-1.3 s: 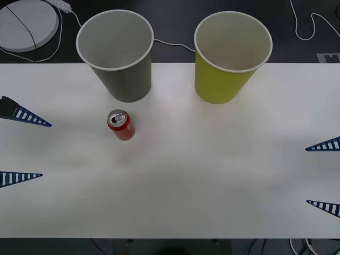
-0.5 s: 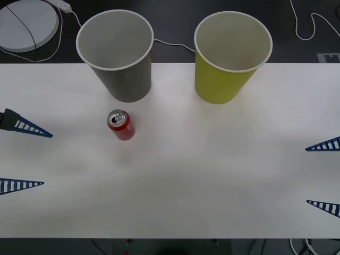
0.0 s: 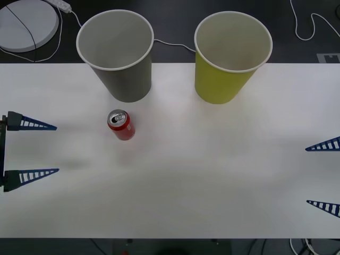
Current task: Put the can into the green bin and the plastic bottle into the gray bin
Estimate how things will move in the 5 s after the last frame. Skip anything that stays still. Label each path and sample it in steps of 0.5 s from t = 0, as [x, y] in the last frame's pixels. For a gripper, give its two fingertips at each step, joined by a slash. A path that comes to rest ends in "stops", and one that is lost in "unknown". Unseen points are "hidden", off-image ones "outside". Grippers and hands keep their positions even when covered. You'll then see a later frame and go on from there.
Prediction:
red soda can: [121, 125] [121, 125] [121, 125] [121, 125] [121, 125] [121, 125] [121, 125] [121, 125] [121, 125] [120, 124] [113, 123]
robot's left gripper: [59, 169]/[57, 131] [71, 168]/[62, 134] [82, 167]/[69, 136] [94, 160]/[77, 133] [107, 156]/[89, 131] [117, 149]/[99, 125] [124, 142]/[106, 119] [134, 138]/[116, 114] [138, 135]/[120, 112] [132, 126]/[126, 119] [126, 123]/[122, 118]

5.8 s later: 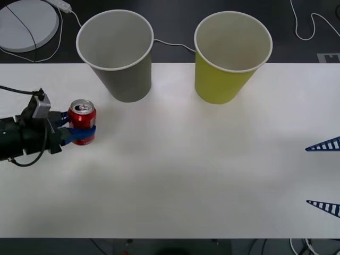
red soda can: [82, 122] [71, 116] [72, 107] [92, 81] [128, 42] [173, 16] [217, 3] [245, 1] [253, 5] [243, 23] [221, 61]
robot's left gripper: [97, 125]/[93, 119] [85, 121]/[82, 115] [88, 114]/[85, 107] [108, 96]/[105, 87] [137, 50]/[133, 43] [183, 24]/[179, 17] [231, 6]/outside [259, 4]/outside [264, 7]/[257, 2] [270, 12]/outside [264, 13]/outside

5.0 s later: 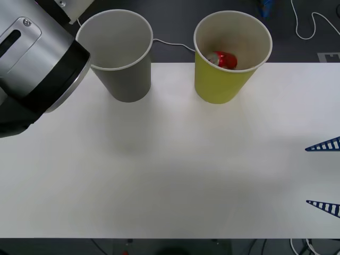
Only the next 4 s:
red soda can: [221, 61] [230, 66] stops
robot's left gripper: [264, 13]/outside outside [170, 6]/outside [118, 39]/[110, 5] [77, 88]/[79, 46] [53, 124]/[59, 78] [35, 153]/[42, 106] [32, 166]/[40, 119] [35, 170]/[43, 124]

